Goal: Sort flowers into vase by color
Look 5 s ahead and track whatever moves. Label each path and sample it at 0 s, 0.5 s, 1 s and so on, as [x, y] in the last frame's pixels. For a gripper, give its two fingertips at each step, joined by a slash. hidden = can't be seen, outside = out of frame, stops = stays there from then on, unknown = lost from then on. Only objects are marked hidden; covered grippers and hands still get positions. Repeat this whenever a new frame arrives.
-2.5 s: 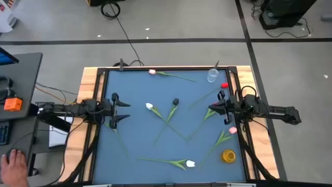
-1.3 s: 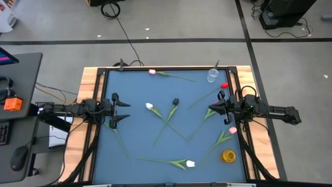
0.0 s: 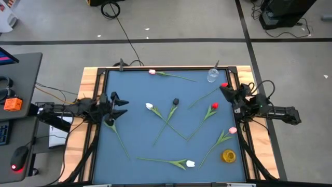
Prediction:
black tulip: [117, 133] [117, 133] [117, 133] [117, 133] [117, 133] [117, 133] [117, 133] [121, 133] [122, 133] [123, 131] [124, 127]
robot's left gripper: [129, 103]/[127, 111] [123, 97]/[117, 101] [125, 92]/[124, 95] [128, 97]/[132, 100] [119, 122]/[124, 123] [112, 129]/[117, 130] [112, 131]/[117, 132] [115, 131]/[119, 131] [118, 131]/[123, 131] [119, 129]/[124, 129] [121, 129]/[121, 129]
robot's right gripper: [220, 86]/[219, 86] [218, 83]/[217, 83] [210, 85]/[210, 85] [197, 84]/[197, 84] [186, 100]/[187, 100] [185, 105]/[185, 105] [185, 105]/[187, 105] [185, 105]/[187, 105] [184, 106]/[187, 108] stops

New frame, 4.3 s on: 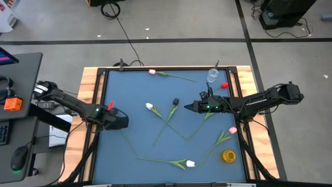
black tulip: [123, 132] [124, 129] [125, 125] [145, 109] [168, 97] [178, 91] [189, 85] [193, 83] [194, 82] [196, 80] [203, 73]
robot's left gripper: [117, 128]/[121, 128] [120, 129]/[122, 129] [124, 126]/[124, 126] [146, 108]/[146, 108] [170, 95]/[170, 95] [180, 83]/[180, 84] [192, 82]/[192, 83] [195, 81]/[195, 81] [195, 82]/[195, 83] [196, 80]/[196, 83] [188, 71]/[190, 77]
robot's right gripper: [184, 106]/[187, 107] [184, 107]/[186, 108] [184, 110]/[185, 110] [185, 106]/[184, 104] [177, 96]/[180, 89] [180, 87]/[184, 80] [198, 80]/[202, 74] [194, 81]/[197, 75] [193, 79]/[194, 77] [194, 78]/[194, 77] [206, 68]/[207, 67]

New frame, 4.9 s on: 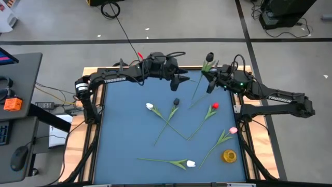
black tulip: [202, 75] [209, 65] [215, 56] [221, 48] [220, 52] [217, 58] [213, 59] stops
robot's left gripper: [188, 72]/[190, 78] [189, 72]/[191, 79] [187, 64]/[190, 71] [184, 58]/[187, 65] [181, 54]/[184, 61] [181, 54]/[183, 60] [178, 58]/[180, 64] [175, 61]/[178, 68] [182, 74]/[185, 80] [180, 96]/[185, 101] [173, 107]/[178, 111]
robot's right gripper: [203, 70]/[203, 70] [216, 59]/[216, 59] [224, 40]/[225, 40] [222, 44]/[222, 43] [222, 45]/[223, 45] [218, 57]/[220, 56] [215, 65]/[220, 66] [218, 75]/[223, 76] [214, 93]/[219, 92] [214, 106]/[218, 105] [208, 110]/[211, 109]

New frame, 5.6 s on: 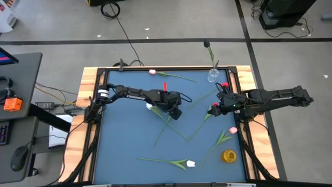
black tulip: [167, 121] [174, 113] [181, 104] [190, 95] [197, 87] [197, 87] [198, 85] [211, 75] [218, 66] [228, 55] [222, 54]
robot's left gripper: [169, 109]/[174, 113] [168, 115]/[172, 118] [172, 114]/[172, 115] [194, 94]/[194, 94] [200, 89]/[200, 89] [200, 89]/[201, 90] [199, 86]/[201, 88] [196, 86]/[197, 89] [186, 76]/[189, 79] [181, 74]/[184, 78] [180, 71]/[183, 75]
robot's right gripper: [208, 113]/[211, 112] [207, 113]/[211, 112] [203, 109]/[206, 108] [196, 103]/[198, 101] [195, 96]/[197, 93] [195, 94]/[195, 93] [197, 88]/[197, 88] [209, 78]/[209, 78] [218, 69]/[218, 69] [227, 57]/[227, 57] [221, 55]/[221, 55]

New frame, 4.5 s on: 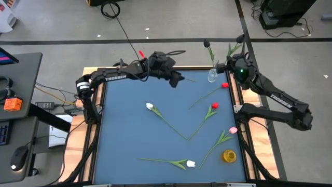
robot's left gripper: [181, 74]/[184, 78] [180, 71]/[183, 75] [177, 74]/[181, 78] [170, 79]/[175, 81] [173, 89]/[178, 92] [173, 93]/[178, 96] [169, 104]/[175, 107] [165, 108]/[170, 111] [162, 124]/[165, 130] [162, 136]/[165, 143] [168, 145]/[170, 153]
robot's right gripper: [227, 57]/[227, 57] [221, 55]/[221, 55] [216, 62]/[219, 62] [219, 69]/[226, 69] [211, 84]/[215, 84] [200, 101]/[203, 100] [191, 113]/[194, 111] [183, 111]/[183, 109] [180, 123]/[182, 122] [187, 138]/[190, 136] [203, 149]/[206, 146]

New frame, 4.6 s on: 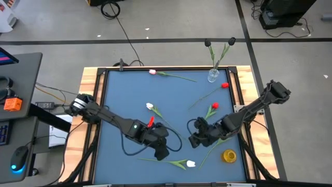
robot's left gripper: [164, 139]/[167, 146] [167, 148]/[169, 156] [167, 152]/[169, 160] [172, 145]/[176, 152] [166, 140]/[171, 146] [166, 131]/[172, 134] [172, 135]/[176, 138] [173, 130]/[177, 134] stops
robot's right gripper: [191, 140]/[194, 138] [210, 149]/[213, 146] [214, 138]/[218, 135] [215, 123]/[219, 123] [202, 117]/[206, 117] [194, 106]/[198, 106] [201, 129]/[204, 127] [227, 140]/[227, 135] [221, 145]/[219, 140] [223, 144]/[221, 139] [219, 141]/[218, 136]

